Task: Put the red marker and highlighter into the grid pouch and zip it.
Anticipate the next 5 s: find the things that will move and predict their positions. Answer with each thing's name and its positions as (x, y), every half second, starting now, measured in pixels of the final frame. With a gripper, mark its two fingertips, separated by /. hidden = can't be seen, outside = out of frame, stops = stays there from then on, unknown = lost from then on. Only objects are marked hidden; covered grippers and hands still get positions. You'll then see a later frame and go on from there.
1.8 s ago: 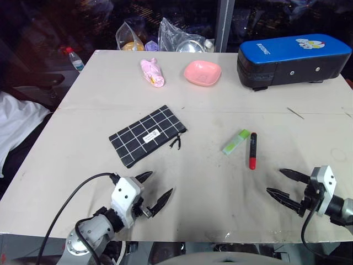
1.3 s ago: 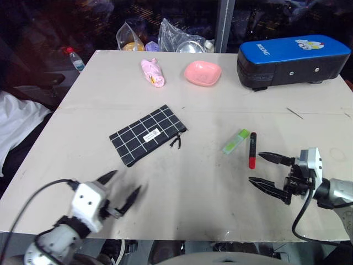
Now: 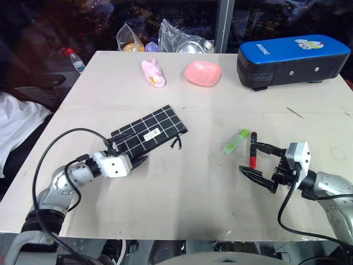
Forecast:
black grid pouch: (148, 135) (147, 135) (148, 134) (157, 129) (168, 119) (177, 111) (178, 106) (187, 106) (200, 112) (206, 115) (205, 116)
left gripper: (135, 133)/(148, 156) (118, 144)/(128, 168) (113, 143)/(120, 167) (130, 131)/(138, 154) (147, 118)/(154, 140) (163, 109)/(166, 129) (172, 109)/(173, 119) (180, 111)/(181, 115) (190, 117)/(191, 120) (195, 122)/(196, 124) (195, 125)/(196, 128)
right gripper: (251, 144)/(239, 167) (250, 144)/(238, 166) (249, 143)/(236, 166) (246, 138)/(233, 162) (244, 137)/(230, 161) (245, 136)/(230, 160) (247, 133)/(231, 155) (247, 123)/(228, 143) (240, 113)/(221, 126) (238, 109)/(220, 116) (236, 107)/(226, 111)

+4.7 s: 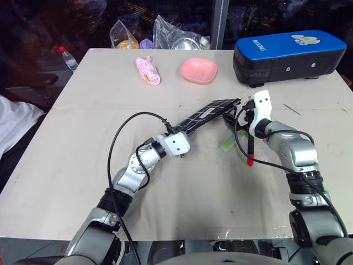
black grid pouch: (206, 115) (204, 117) (204, 117) (205, 116) (204, 114) (205, 112) (205, 109) (200, 110) (203, 113) (207, 115) (211, 118)
left gripper: (196, 122)/(197, 124) (194, 128)/(196, 130) (195, 129)/(196, 131) (197, 128)/(199, 130) (192, 122)/(194, 124) (192, 120)/(194, 122) (194, 119)/(196, 121) (185, 112)/(187, 114) (187, 114)/(189, 116) (190, 116)/(191, 118) (195, 121)/(196, 123)
right gripper: (239, 108)/(223, 114) (234, 106)/(229, 109) (231, 108)/(228, 110) (226, 112)/(223, 113) (222, 115)/(220, 116) (217, 113)/(215, 115) (212, 111)/(210, 113) (208, 113)/(206, 116) (204, 116)/(203, 118) (201, 118)/(200, 120) (201, 121)/(199, 124)

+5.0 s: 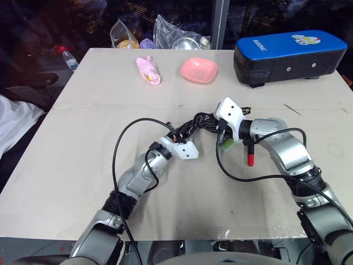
black grid pouch: (211, 118) (212, 120) (213, 121) (208, 116) (210, 116) (208, 112) (203, 113) (197, 111) (202, 111) (205, 109) (210, 112)
red and black marker: (253, 150) (253, 150) (253, 150) (253, 150) (253, 150) (253, 150) (253, 150) (253, 150) (260, 140) (274, 107) (234, 106)
green highlighter: (236, 141) (236, 141) (236, 141) (236, 141) (236, 141) (236, 141) (236, 141) (236, 141) (234, 141) (227, 137) (227, 137)
left gripper: (195, 121)/(196, 123) (196, 124)/(197, 126) (196, 125)/(198, 127) (196, 123)/(198, 125) (197, 123)/(199, 125) (198, 121)/(200, 124) (194, 118)/(196, 120) (188, 114)/(190, 117) (190, 115)/(192, 117) (191, 115)/(193, 118) (195, 118)/(197, 121)
right gripper: (201, 121)/(199, 124) (201, 125)/(200, 127) (204, 124)/(203, 130) (221, 108)/(218, 128) (228, 111)/(226, 114) (208, 121)/(207, 124) (229, 108)/(219, 125) (253, 127)/(236, 142) (264, 145)/(253, 149) (279, 111)/(277, 114) (242, 101)/(242, 107)

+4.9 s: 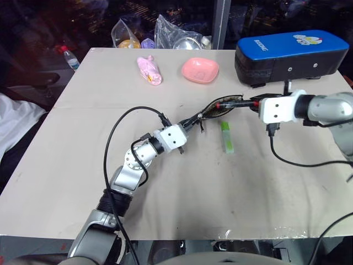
black grid pouch: (210, 112) (212, 113) (212, 113) (202, 106) (199, 104) (204, 106) (208, 107) (213, 111) (219, 111) (222, 111) (222, 113)
red and black marker: (238, 104) (220, 112) (208, 116) hidden hidden hidden hidden hidden hidden hidden hidden
green highlighter: (227, 137) (227, 137) (227, 137) (227, 137) (228, 131) (230, 116) (231, 101) (224, 108) (216, 116) hidden hidden
left gripper: (195, 118)/(196, 120) (197, 119)/(199, 121) (196, 118)/(198, 120) (187, 112)/(188, 114) (184, 111)/(186, 113) (189, 113)/(190, 115) (193, 115)/(194, 117) (199, 117)/(200, 119) (202, 117)/(203, 119) stops
right gripper: (246, 100)/(245, 105) (226, 104)/(226, 112) (222, 78)/(218, 112) (231, 123)/(217, 137) (231, 134)/(217, 143) (236, 114)/(229, 125) (241, 94)/(240, 106) (225, 98)/(229, 112) (219, 100)/(219, 124) (226, 121)/(212, 141) (208, 116)/(199, 129)

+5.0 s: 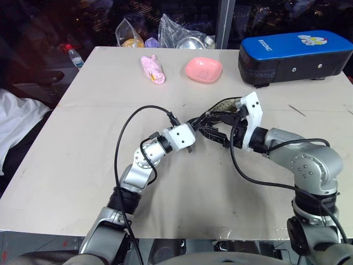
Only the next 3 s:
black grid pouch: (222, 113) (222, 114) (221, 113) (221, 118) (221, 116) (222, 113) (217, 121)
left gripper: (202, 117)/(204, 119) (204, 118)/(206, 120) (204, 120)/(205, 122) (207, 121)/(208, 123) (207, 120)/(208, 122) (207, 119)/(208, 121) (193, 116)/(202, 134)
right gripper: (208, 116)/(199, 129) (208, 118)/(206, 122) (206, 117)/(205, 120) (212, 118)/(210, 121) (231, 110)/(230, 113) (253, 101)/(252, 104) (271, 107)/(256, 111)

